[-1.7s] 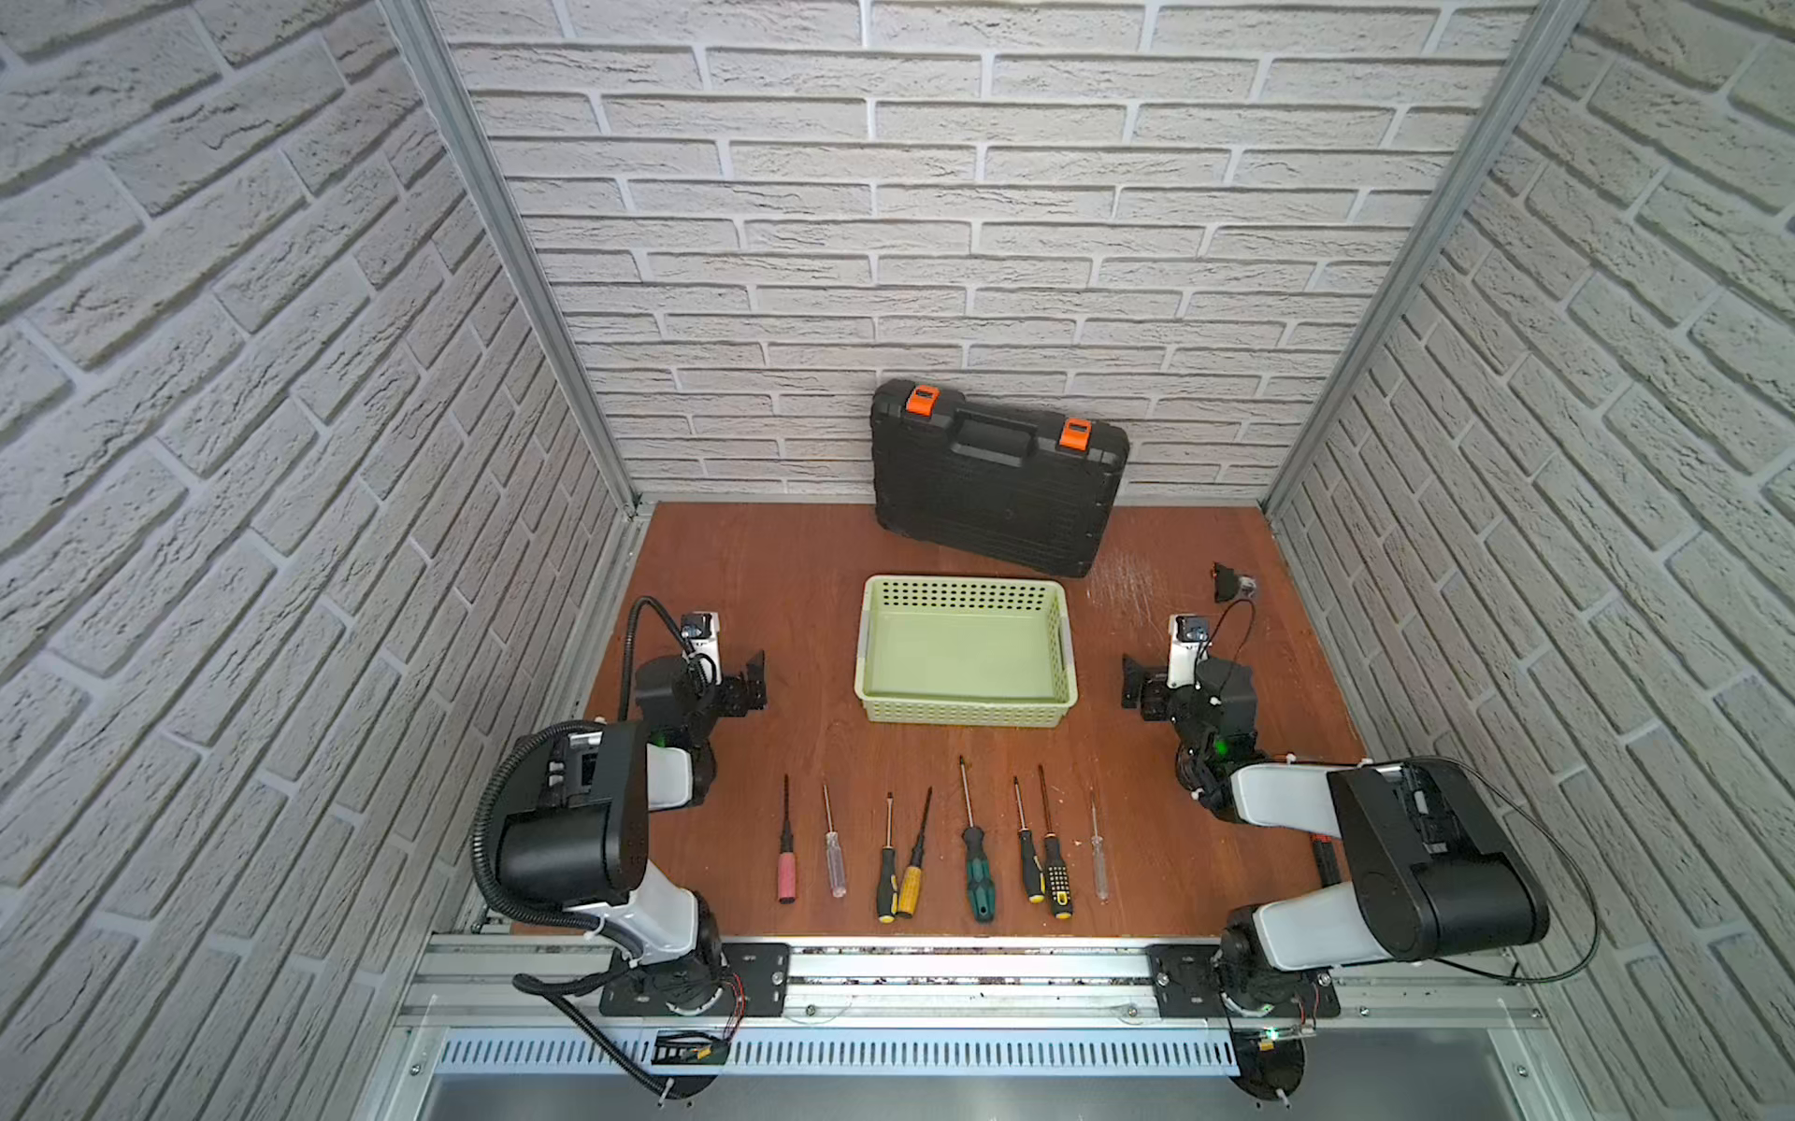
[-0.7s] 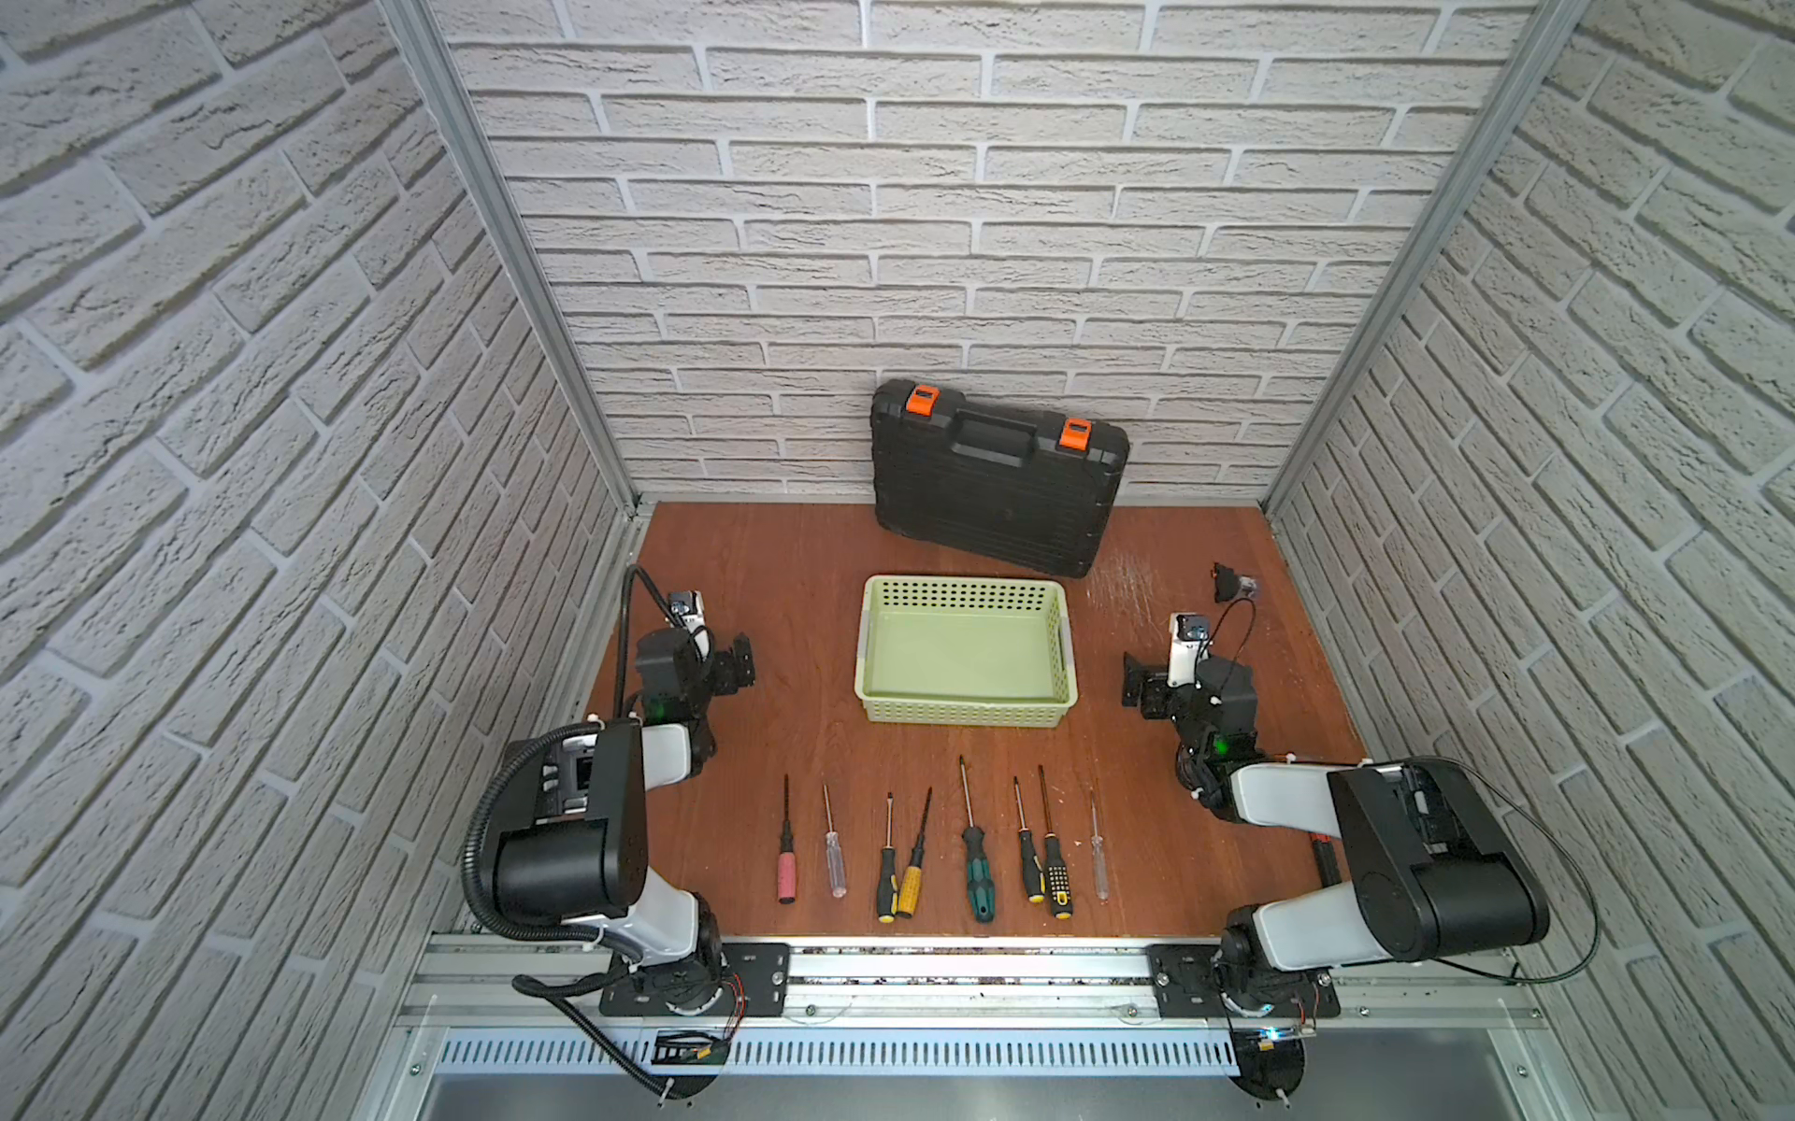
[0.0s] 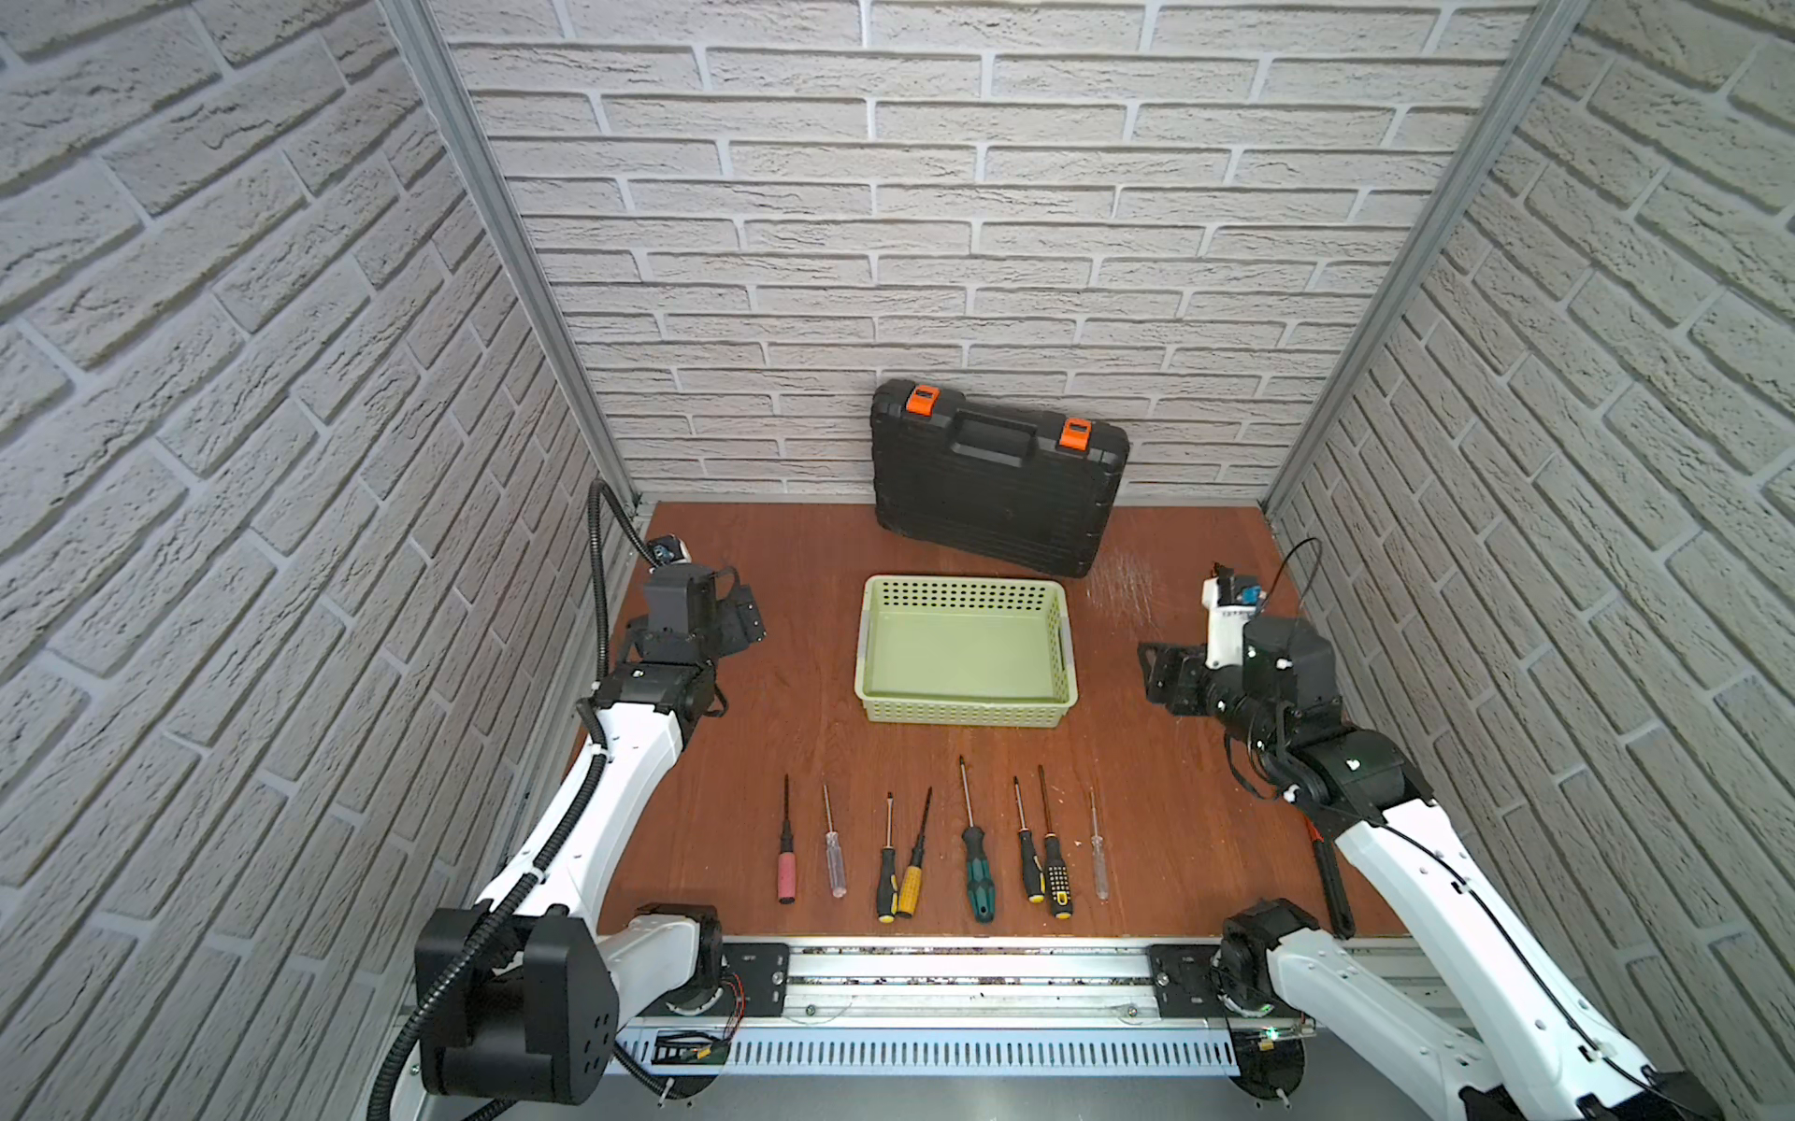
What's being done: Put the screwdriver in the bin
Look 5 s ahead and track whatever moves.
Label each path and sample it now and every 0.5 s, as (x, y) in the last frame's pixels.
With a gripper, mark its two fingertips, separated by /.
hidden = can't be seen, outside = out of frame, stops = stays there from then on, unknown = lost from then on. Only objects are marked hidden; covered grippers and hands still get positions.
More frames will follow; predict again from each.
thin clear-handled screwdriver: (1099, 849) (1099, 849) (1099, 849) (1099, 849) hidden hidden hidden hidden (1004, 642) (1009, 650) (1012, 656)
robot's left gripper: (667, 621)/(739, 598) (686, 641)/(758, 618) (686, 654)/(758, 630) (684, 660)/(757, 636) (682, 663)/(755, 639) (683, 663)/(756, 639) (686, 661)/(759, 638) (682, 653)/(755, 627) (673, 659)/(748, 632) stops
robot's right gripper: (1140, 646)/(1196, 649) (1085, 810)/(1126, 803) (1089, 869)/(1125, 864) (1077, 876)/(1107, 872) (1078, 875)/(1104, 872) (1085, 865)/(1090, 864) (1110, 861)/(1118, 861) (1105, 802)/(1114, 801) (995, 659)/(1003, 659) (1003, 687)/(1010, 688) (1008, 686)/(1015, 687)

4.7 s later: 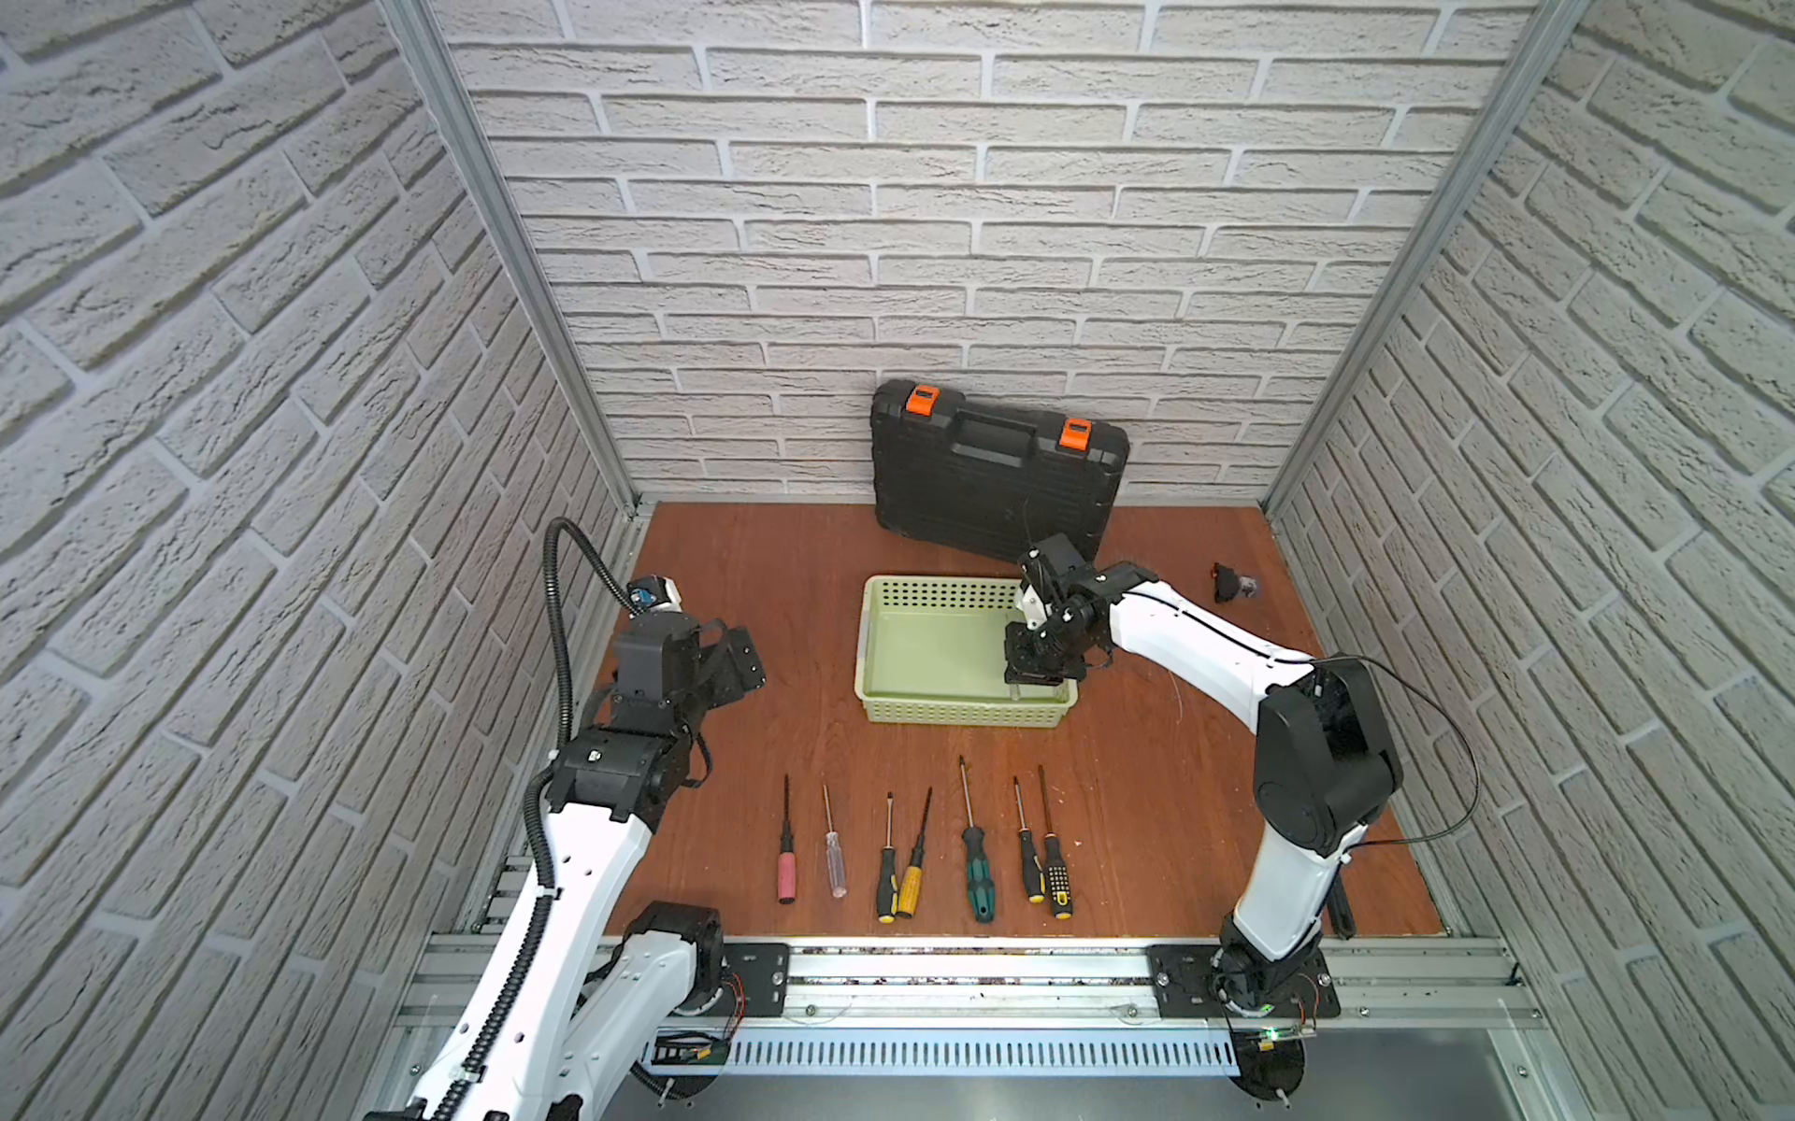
black screwdriver with yellow dots: (1052, 844) (1052, 844) (1052, 844) (1052, 844) (1052, 844) (1052, 844) (1052, 844) (1052, 844) (1054, 844) (1059, 809) (1015, 685)
robot's left gripper: (669, 662)/(744, 636) (666, 666)/(742, 641) (654, 670)/(732, 643) (657, 670)/(735, 644) (698, 670)/(771, 648) (705, 698)/(775, 672) stops
robot's right gripper: (1008, 679)/(1015, 679) (1009, 689)/(1016, 689) (1003, 682)/(1017, 684) (1025, 641)/(1044, 641) (1069, 778)/(1098, 771) (1045, 867)/(1078, 857) (1037, 868)/(1069, 860) (1051, 865)/(1080, 859) (1045, 872)/(1069, 868) (1062, 861)/(1079, 858) (1017, 694)/(1034, 693)

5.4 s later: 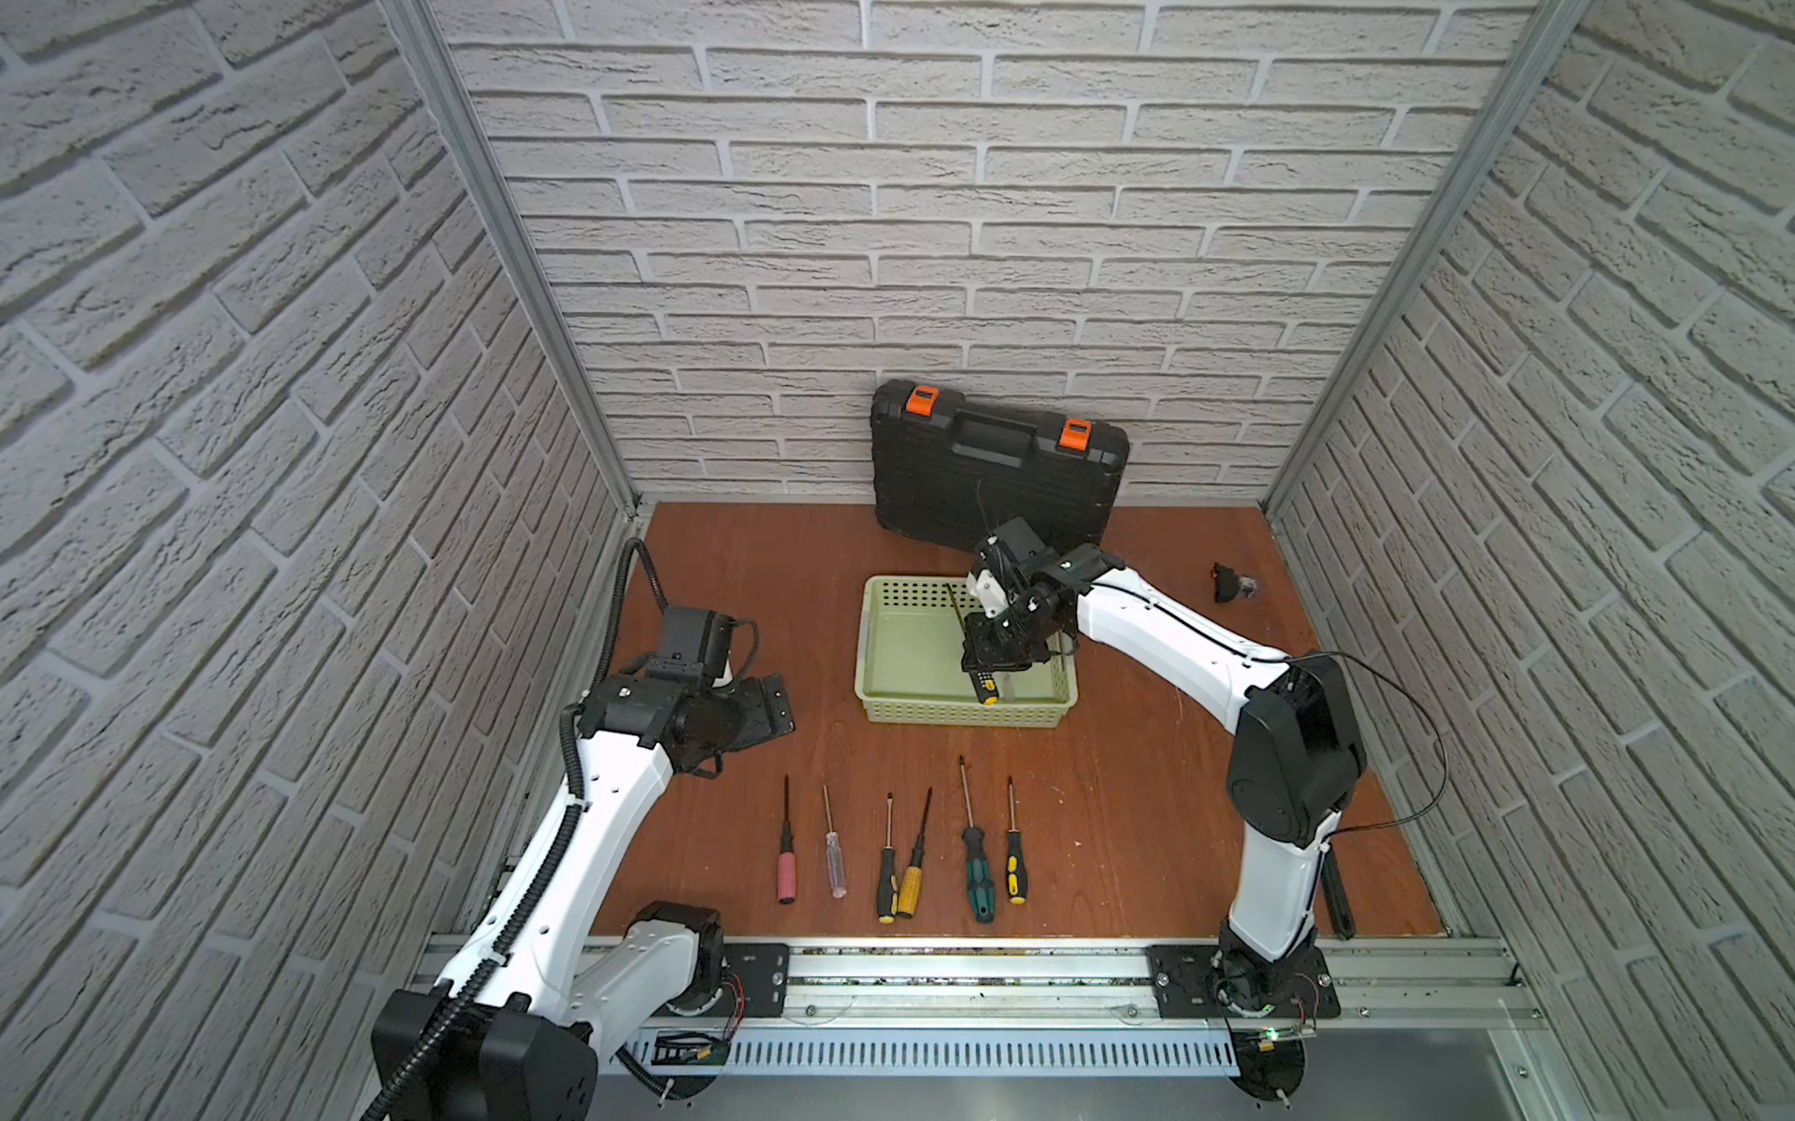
red-handled screwdriver: (785, 841) (785, 841) (785, 841) (785, 841) (785, 841) (785, 841) (785, 841) (785, 841) (789, 841) (793, 839) (822, 777)
robot's left gripper: (719, 739)/(788, 713) (720, 739)/(788, 712) (718, 742)/(787, 716) (716, 743)/(785, 716) (717, 749)/(785, 723) (732, 744)/(798, 719) (764, 780)/(813, 767) (760, 845)/(804, 836) (771, 871)/(807, 859) (792, 863)/(807, 857) (793, 826)/(808, 820)
robot's right gripper: (967, 665)/(981, 665) (973, 666)/(988, 667) (978, 664)/(992, 665) (991, 679)/(1005, 679) (995, 679)/(1009, 679) (988, 666)/(1011, 664) (988, 609)/(1011, 606) (979, 660)/(999, 658) (974, 660)/(993, 658) stops

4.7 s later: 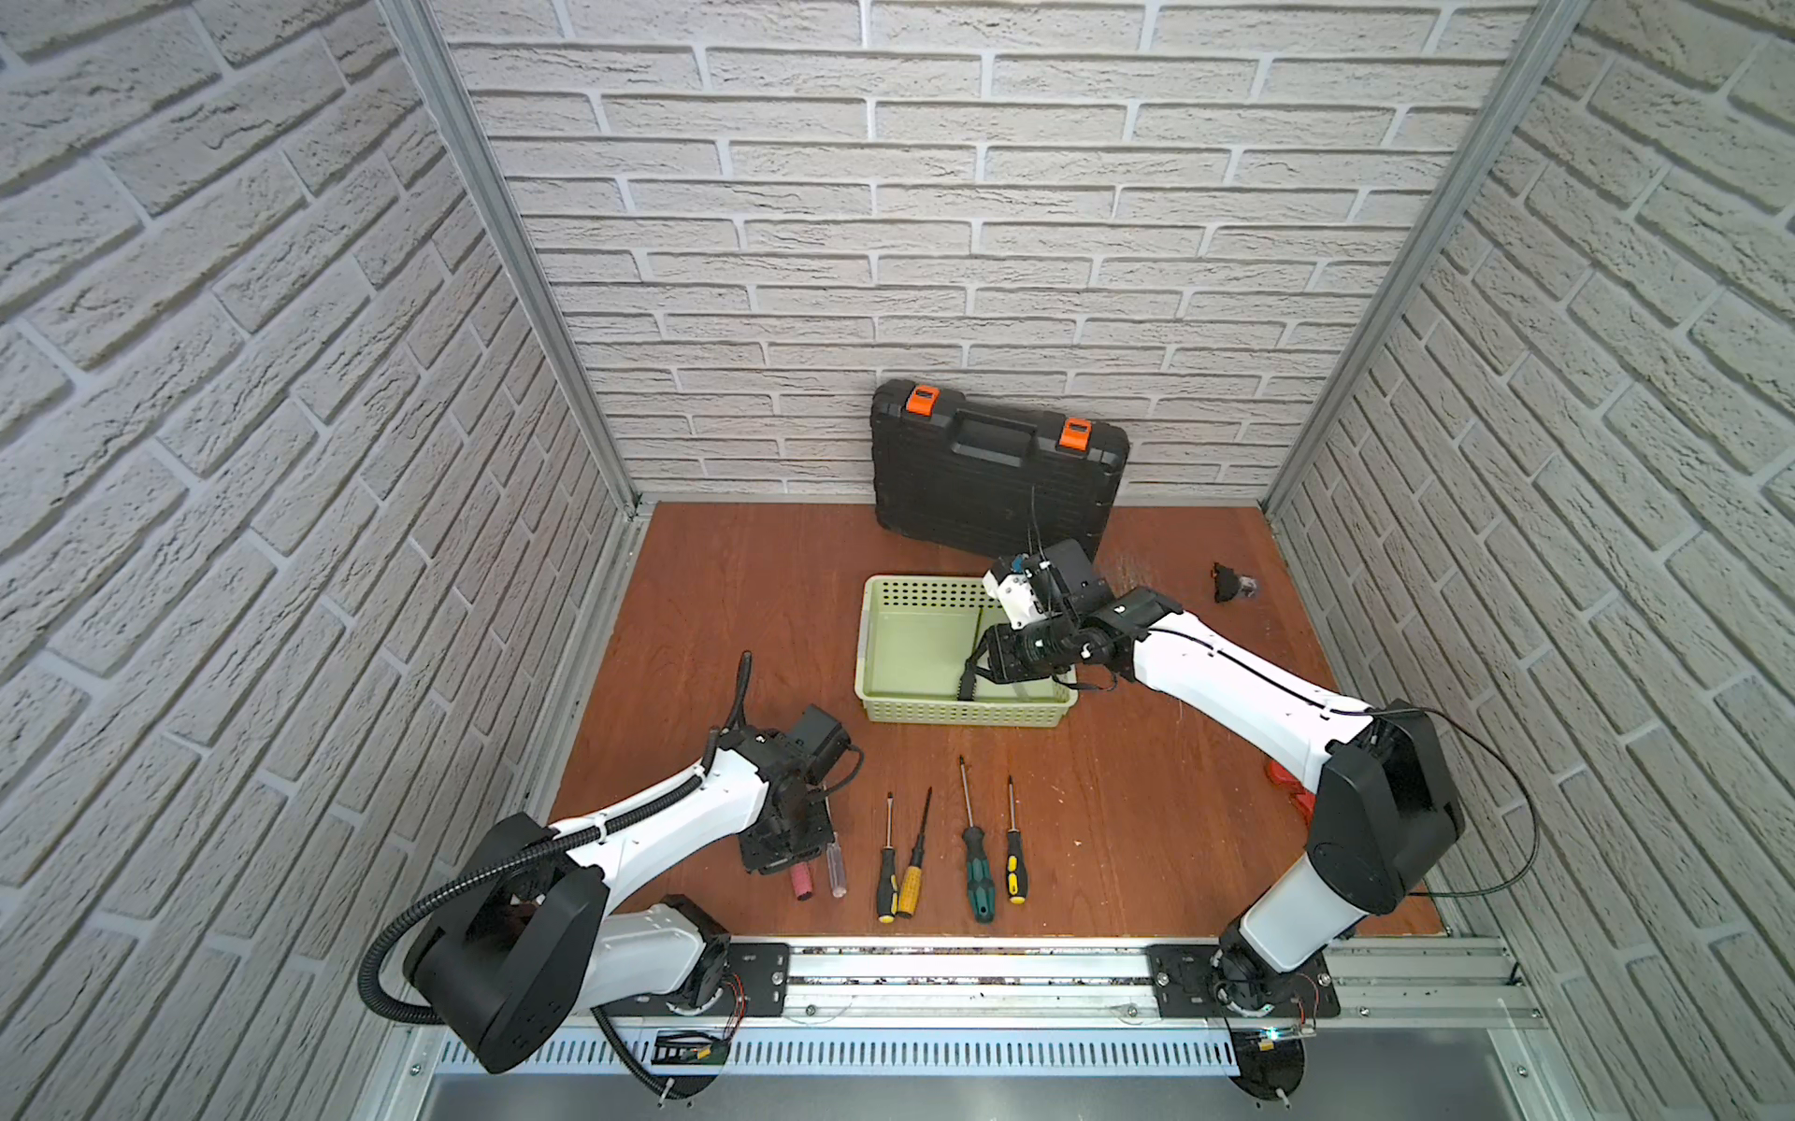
red-handled screwdriver: (794, 838) (836, 747) (878, 656) (900, 627) (906, 641) (906, 648) (910, 653) stops
robot's left gripper: (789, 862)/(804, 856) (797, 795)/(812, 789) (879, 645)/(893, 644) (903, 628)/(916, 627) (904, 651)/(917, 650) (905, 661)/(917, 661) (899, 664)/(921, 663) (895, 637)/(922, 634) (839, 679)/(873, 673) (808, 836)/(850, 830) (817, 868)/(856, 859)
robot's right gripper: (969, 667)/(987, 665) (963, 650)/(981, 648) (967, 646)/(985, 644) (985, 656)/(1004, 653) (989, 666)/(1007, 664) (990, 671)/(1008, 668) (992, 674)/(1009, 672) (1003, 672)/(1021, 669) (1015, 748)/(1036, 740) (1007, 791)/(1028, 782) (987, 774)/(1008, 765)

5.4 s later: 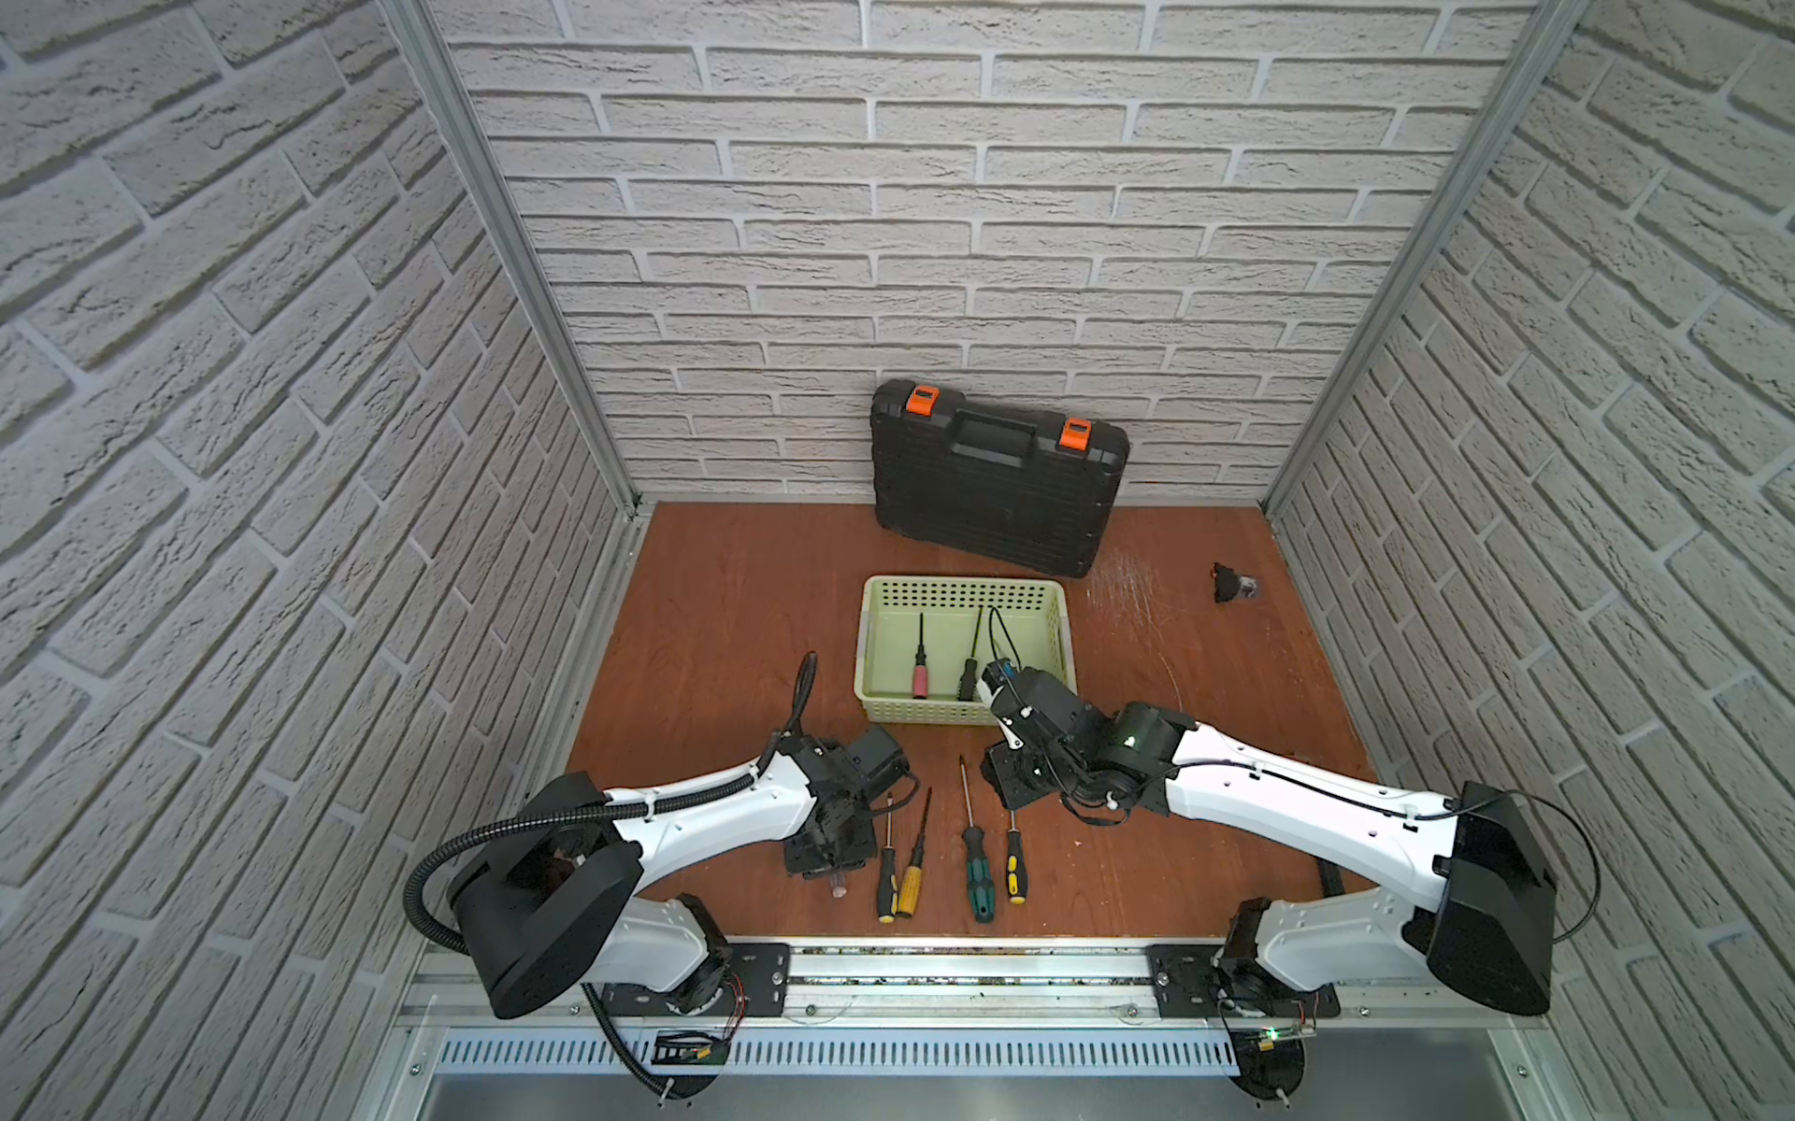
clear-handled screwdriver: (833, 844) (837, 826) (847, 782) hidden (937, 619) (934, 632) (934, 647) (937, 653) stops
robot's left gripper: (827, 867)/(847, 862) (829, 862)/(842, 859) (848, 791)/(862, 788) (895, 657)/(908, 656) (940, 636)/(951, 636) (940, 656)/(951, 655) (937, 671)/(948, 670) (935, 666)/(955, 664) (878, 651)/(907, 648) (820, 705)/(852, 699) (810, 705)/(842, 698)
robot's right gripper: (983, 772)/(1003, 763) (980, 772)/(1000, 763) (981, 768)/(1002, 759) (991, 760)/(1012, 751) (1034, 754)/(1058, 745) (1036, 767)/(1060, 758) (1029, 771)/(1053, 762) (1028, 764)/(1052, 756) (1017, 767)/(1043, 759) (1004, 844)/(1039, 832) (997, 863)/(1029, 853)

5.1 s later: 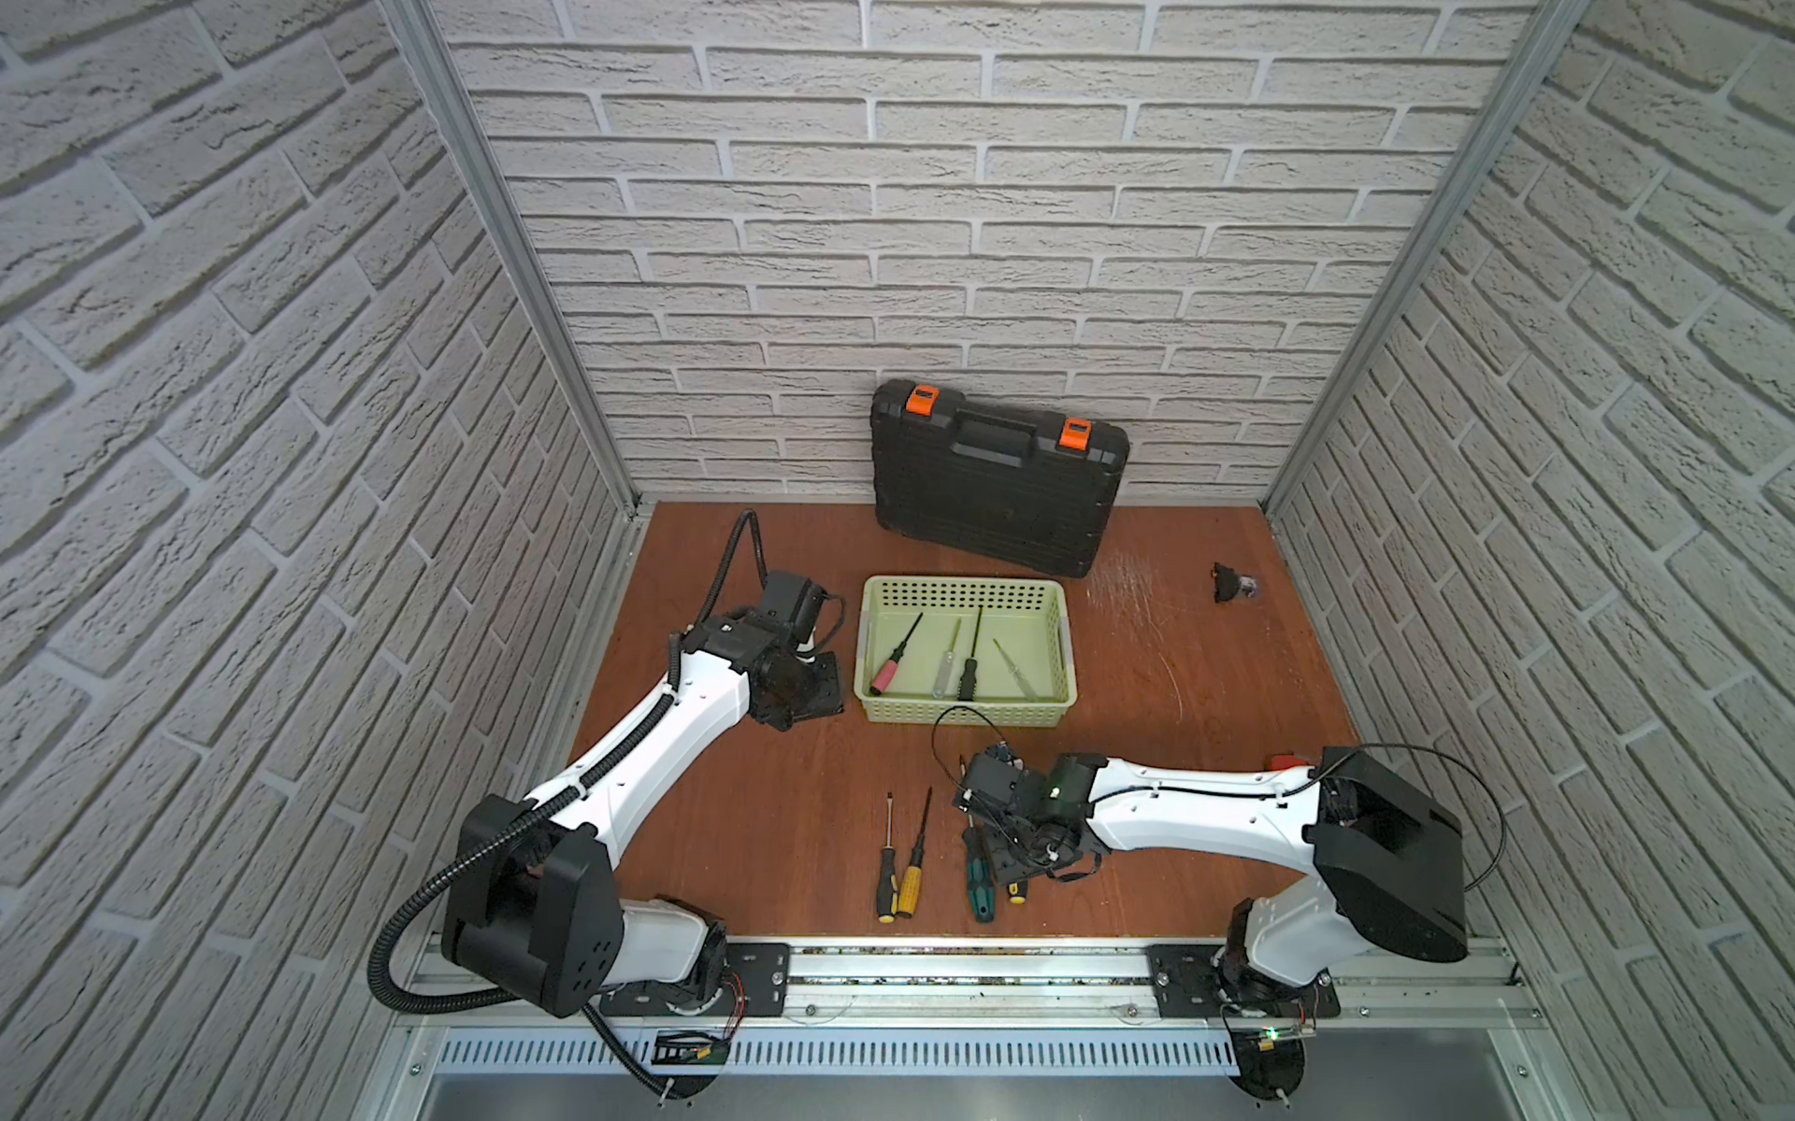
black and yellow screwdriver: (1015, 841) (1013, 845) (1018, 802) (966, 671) (953, 658) (948, 657) (953, 660) stops
robot's left gripper: (808, 706)/(841, 699) (801, 713)/(833, 705) (805, 714)/(836, 705) (793, 716)/(825, 705) (788, 721)/(819, 709) (791, 724)/(823, 711) (824, 751)/(859, 743) (851, 806)/(886, 804) (868, 857)/(900, 859) (865, 870)/(898, 871) (871, 884)/(902, 884)
robot's right gripper: (997, 864)/(1028, 855) (1009, 866)/(1016, 864) (1011, 813)/(1023, 810) (951, 660)/(960, 660) (944, 658)/(952, 661) (940, 674)/(948, 677) (940, 670)/(958, 674) (937, 630)/(961, 629) (965, 685)/(990, 680) (968, 704)/(993, 699) (967, 708)/(991, 703)

